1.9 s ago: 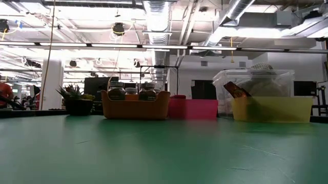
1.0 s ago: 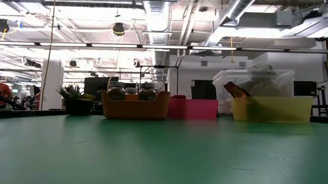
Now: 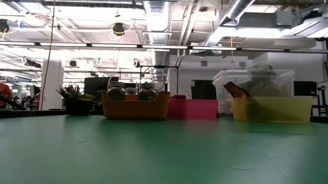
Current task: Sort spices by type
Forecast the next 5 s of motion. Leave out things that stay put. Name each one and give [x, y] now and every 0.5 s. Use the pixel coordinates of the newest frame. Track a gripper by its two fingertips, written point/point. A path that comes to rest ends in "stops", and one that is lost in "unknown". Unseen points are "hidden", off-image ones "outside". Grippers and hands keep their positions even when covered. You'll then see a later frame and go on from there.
smoked paprika tin with red lid: hidden hidden hidden hidden [86, 101] [90, 102] stops
robot's left gripper: outside outside outside outside [86, 99]/[91, 96] [103, 99]/[110, 93] [124, 55]/[131, 48] [105, 16]/[113, 2] [92, 7]/outside [84, 9]/outside [84, 7]/outside
robot's right gripper: outside outside outside outside outside outside outside outside [105, 51]/[111, 58] [90, 48]/[96, 57] [83, 69]/[88, 72]

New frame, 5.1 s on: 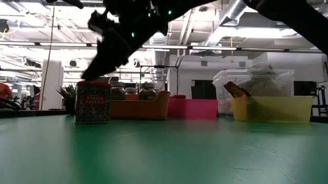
smoked paprika tin with red lid: [93, 103] [94, 101] [111, 86] [161, 50] [181, 58] [188, 79] [193, 94] [195, 101] [195, 105] stops
robot's left gripper: [84, 7]/outside [81, 10]/outside [81, 11]/outside [78, 20]/[83, 7] [79, 19]/[84, 3] stops
robot's right gripper: [83, 76]/[88, 78] [85, 96]/[89, 96] [99, 77]/[104, 83] [156, 43]/[162, 49] [179, 54]/[187, 55] [184, 82]/[193, 81] [183, 92]/[192, 90] [186, 104]/[195, 102] [188, 105]/[199, 101] [191, 107]/[203, 103] [189, 88]/[201, 85]

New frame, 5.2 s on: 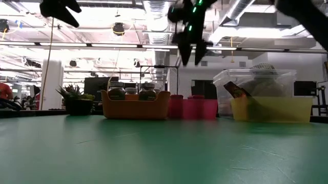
robot's left gripper: [79, 25]/[81, 12] [84, 28]/[85, 10] [84, 37]/[83, 17] [82, 42]/[83, 27] [80, 49]/[84, 39] [79, 57]/[84, 47] [78, 76]/[84, 66] [78, 77]/[83, 69] stops
robot's right gripper: [186, 71]/[198, 69] [178, 25]/[188, 35] [206, 10]/[211, 30] [233, 17]/[233, 38] [245, 28]/[243, 49] [256, 31]/[251, 54] [254, 42]/[251, 65] stops

